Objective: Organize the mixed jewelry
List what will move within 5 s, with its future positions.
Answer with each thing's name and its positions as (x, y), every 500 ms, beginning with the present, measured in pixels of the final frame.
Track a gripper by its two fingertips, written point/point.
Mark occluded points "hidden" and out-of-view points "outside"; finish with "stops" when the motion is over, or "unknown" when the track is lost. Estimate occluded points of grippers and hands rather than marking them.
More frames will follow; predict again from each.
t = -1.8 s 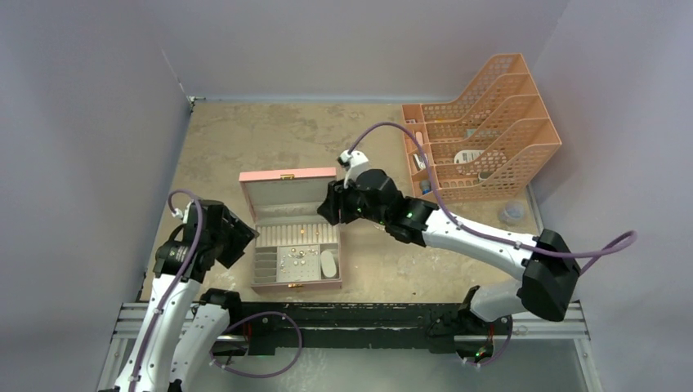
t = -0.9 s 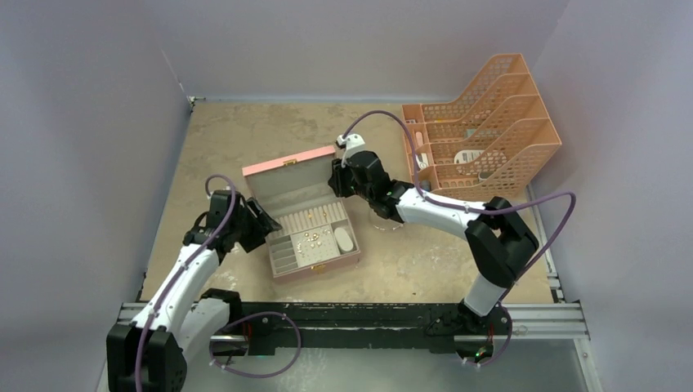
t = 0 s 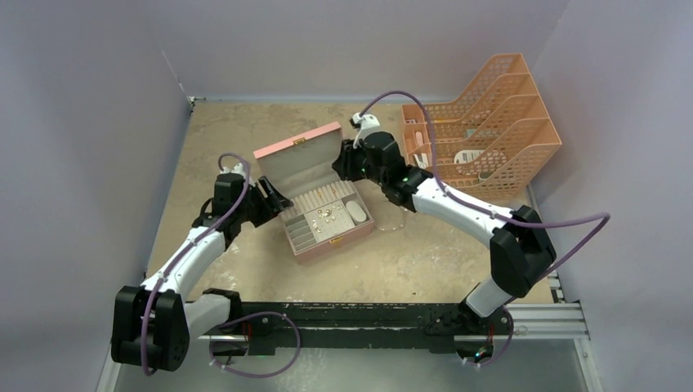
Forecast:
robot's right gripper: (333, 165)/(341, 163) (321, 208)/(329, 205) (324, 212)/(332, 209) (321, 216)/(327, 213) (320, 220)/(325, 216) (317, 213)/(321, 211) (314, 216)/(320, 212) (315, 220)/(321, 215) (315, 221)/(321, 217) (315, 224)/(320, 220) (315, 227)/(320, 223)

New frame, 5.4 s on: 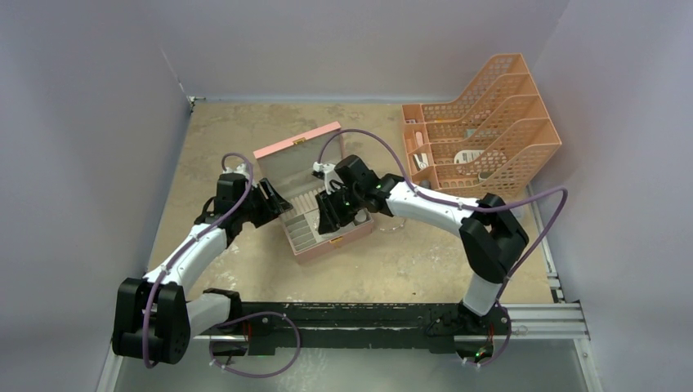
robot's right gripper: (320, 231)/(326, 227) (319, 222)/(328, 217) (317, 215)/(318, 214) (318, 212)/(318, 212) (319, 213)/(319, 213) (315, 214)/(318, 213) (319, 214)/(320, 213) (317, 213)/(317, 213) (318, 215)/(319, 215) (314, 215)/(316, 213) (326, 183)/(337, 179)

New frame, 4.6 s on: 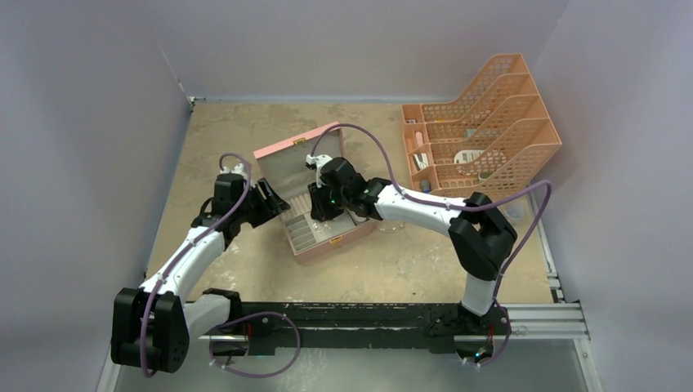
thin silver hoop bracelet: (388, 214) (388, 214) (388, 214) (388, 214) (386, 214) (385, 196) (385, 165) (351, 150) (321, 158) (316, 164) (312, 167)
robot's left gripper: (275, 213)/(288, 206) (269, 211)/(284, 203) (263, 203)/(278, 196) (264, 205)/(279, 197) (266, 202)/(281, 195) (266, 193)/(281, 186) (259, 175)/(274, 167) (281, 164)/(292, 158) (296, 176)/(305, 172) (304, 169)/(307, 167) (303, 164)/(304, 164)
robot's right gripper: (313, 214)/(318, 211) (343, 170)/(354, 170) (388, 210)/(400, 214) (400, 215)/(412, 219) (400, 215)/(403, 216) (406, 205)/(406, 205) (407, 165)/(407, 165) (371, 155)/(371, 155) (341, 163)/(341, 163) (335, 166)/(335, 166) (333, 164)/(344, 166)

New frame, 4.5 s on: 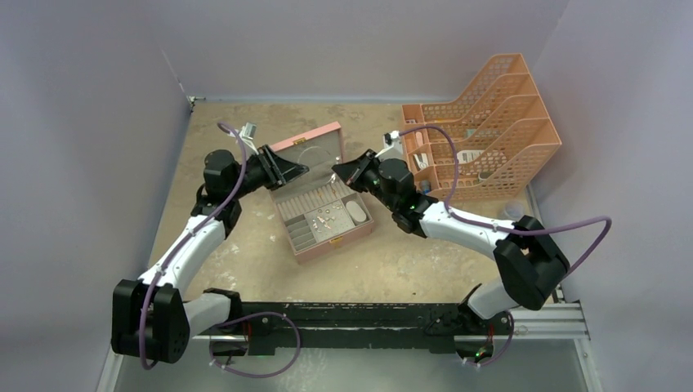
thin silver hoop bracelet: (316, 165) (312, 167) (307, 169) (303, 169) (298, 165) (299, 164) (300, 165) (300, 165) (300, 164) (302, 163) (304, 161)
robot's left gripper: (304, 169)/(307, 167) (303, 163)/(304, 163) (302, 171)/(303, 171) (302, 172)/(303, 172) (281, 160)/(293, 163) (265, 146)/(280, 149) stops
robot's right gripper: (335, 167)/(335, 167) (334, 163)/(345, 164) (316, 168)/(324, 161) (316, 155)/(318, 153) (314, 153)/(314, 153) (314, 155)/(314, 155) (316, 156)/(316, 156) (315, 153)/(315, 153) (316, 156)/(316, 156) (318, 152)/(318, 152) (321, 148)/(321, 148)

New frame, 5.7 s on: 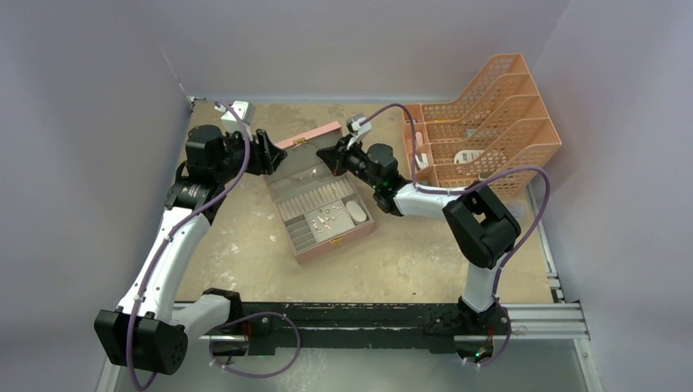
robot's left gripper: (271, 149)/(286, 152) (271, 149)/(286, 152) (272, 150)/(287, 153) (282, 153)/(294, 157) (299, 163)/(310, 167) (307, 165)/(318, 170) (309, 173)/(318, 179) (306, 180)/(312, 187) (305, 179)/(309, 185) (305, 174)/(307, 177) (307, 174)/(309, 178)
robot's right gripper: (319, 150)/(319, 150) (317, 155)/(318, 154) (315, 156)/(326, 152) (329, 156)/(334, 158) (324, 152)/(330, 158) (325, 164)/(332, 171) (326, 171)/(326, 171) (326, 172)/(326, 172) stops

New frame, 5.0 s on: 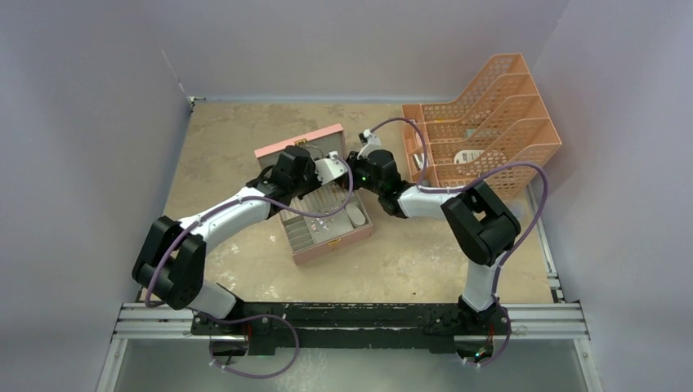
robot's left gripper: (307, 174)/(309, 178) (305, 173)/(309, 179) (306, 172)/(309, 176) (301, 168)/(305, 173) (301, 166)/(308, 173) (297, 155)/(308, 162) (284, 159)/(300, 164) (283, 150)/(300, 152) (286, 131)/(304, 132) (296, 135)/(313, 138) (308, 153)/(321, 161)
robot's right gripper: (329, 176)/(329, 176) (329, 175)/(329, 175) (330, 179)/(330, 179) (326, 163)/(328, 163) (331, 169)/(336, 171) (331, 169)/(338, 173) (332, 166)/(336, 169) (334, 147)/(339, 151) (329, 142)/(333, 147) (325, 154)/(328, 158) (319, 160)/(324, 163)

